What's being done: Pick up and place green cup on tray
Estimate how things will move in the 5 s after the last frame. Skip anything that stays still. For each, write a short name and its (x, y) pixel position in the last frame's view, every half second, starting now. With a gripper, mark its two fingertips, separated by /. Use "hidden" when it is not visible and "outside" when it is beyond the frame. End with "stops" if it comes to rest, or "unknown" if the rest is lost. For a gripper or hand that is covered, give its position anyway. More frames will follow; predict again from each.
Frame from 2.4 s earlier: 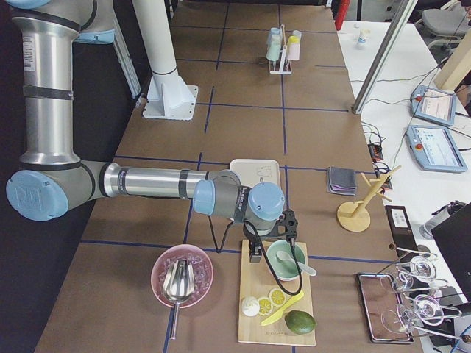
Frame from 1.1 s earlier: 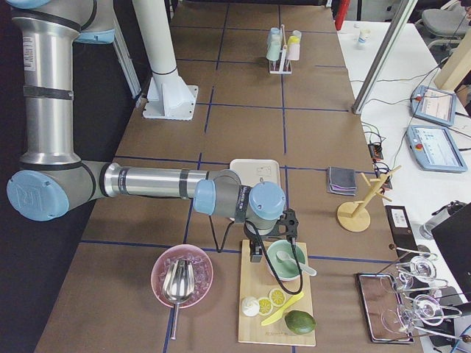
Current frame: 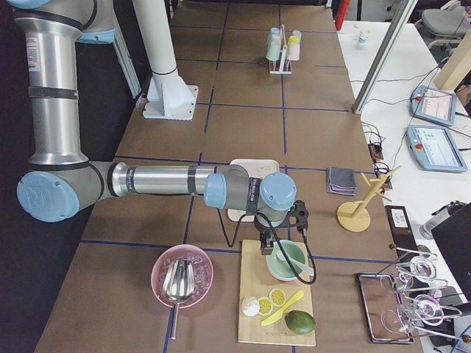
robot's right gripper: (261, 221)/(264, 247) (266, 215)/(268, 240) (265, 205)/(265, 227) (258, 201)/(257, 223) (253, 205)/(253, 225) (251, 208)/(251, 226) (250, 209)/(250, 226) (250, 210)/(250, 227) stops

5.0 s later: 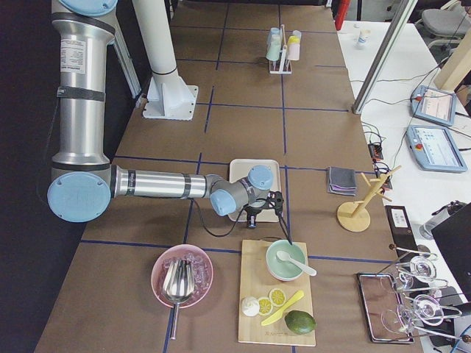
cream rectangular tray: (255, 190) (255, 190) (255, 190) (255, 190) (255, 189) (256, 183) (258, 171) (260, 151) (261, 129) (263, 107) (259, 104)
robot's right gripper: (249, 214)/(249, 226) (249, 215)/(249, 225) (249, 217)/(249, 227) (249, 216)/(249, 225) (249, 219)/(249, 221) (249, 219)/(249, 220) (253, 199)/(253, 200) (261, 174)/(261, 175) (263, 147)/(263, 147) (255, 123)/(255, 124) (245, 120)/(245, 121)

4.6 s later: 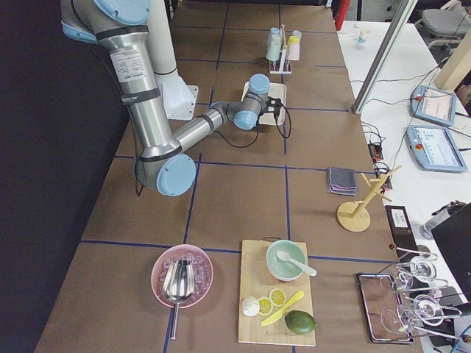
cream rectangular tray: (263, 103) (258, 104) (253, 106) stops
robot's left gripper: outside outside outside outside outside outside outside/(258, 2) outside/(255, 9) (263, 15)/(250, 22) (263, 30)/(251, 32) (266, 41)/(256, 37)
robot's right gripper: (253, 121)/(253, 122) (245, 120)/(244, 121) (244, 119)/(244, 122) (251, 112)/(249, 127) (264, 119)/(260, 135) (266, 143)/(263, 161) (265, 169)/(265, 187) (264, 185)/(268, 204) (261, 188)/(265, 209) (260, 188)/(264, 209) (258, 189)/(262, 210)

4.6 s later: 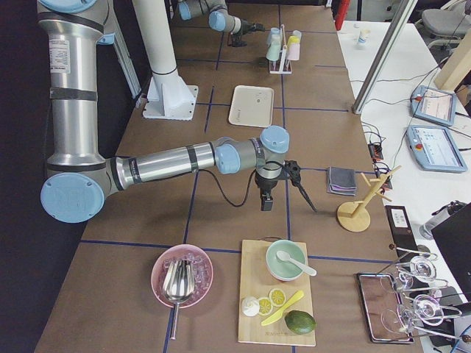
pale green cup: (274, 50) (274, 50) (274, 50) (274, 50) (274, 50) (274, 48) (275, 46) (275, 45) (275, 44) (275, 43) (276, 39)
robot's left gripper: (264, 33)/(252, 35) (267, 44)/(257, 39) (268, 52)/(259, 46) (270, 57)/(261, 50) (272, 55)/(263, 48) (275, 55)/(266, 48) (276, 56)/(267, 49) (277, 54)/(268, 48) (278, 53)/(270, 48) stops

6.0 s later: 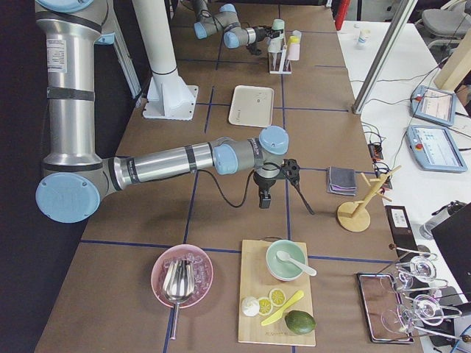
pale green cup: (277, 29) (273, 26) (269, 24) (268, 39) (267, 54) (266, 69) (264, 78) (262, 86) (261, 89) (261, 92) (260, 94)
robot's left gripper: (282, 32)/(275, 29) (281, 18)/(273, 18) (272, 22)/(263, 29) (268, 37)/(260, 47) (270, 56)/(263, 66) (269, 71)/(262, 79) (265, 80)/(257, 86) (265, 88)/(256, 93) (265, 94)/(256, 99) stops

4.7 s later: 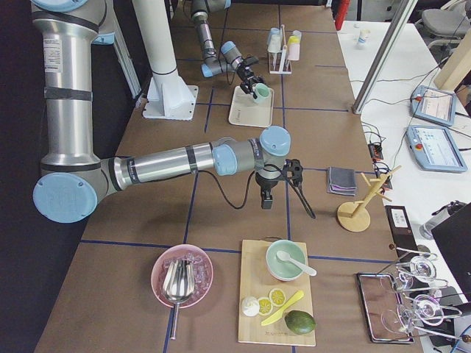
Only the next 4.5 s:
robot's left gripper: (265, 95)/(256, 99) (265, 95)/(256, 100) (265, 94)/(254, 99) (265, 92)/(253, 97) (267, 83)/(255, 90) (280, 65)/(268, 73) (294, 32)/(285, 40) (296, 2)/(290, 9) outside outside/(268, 1)

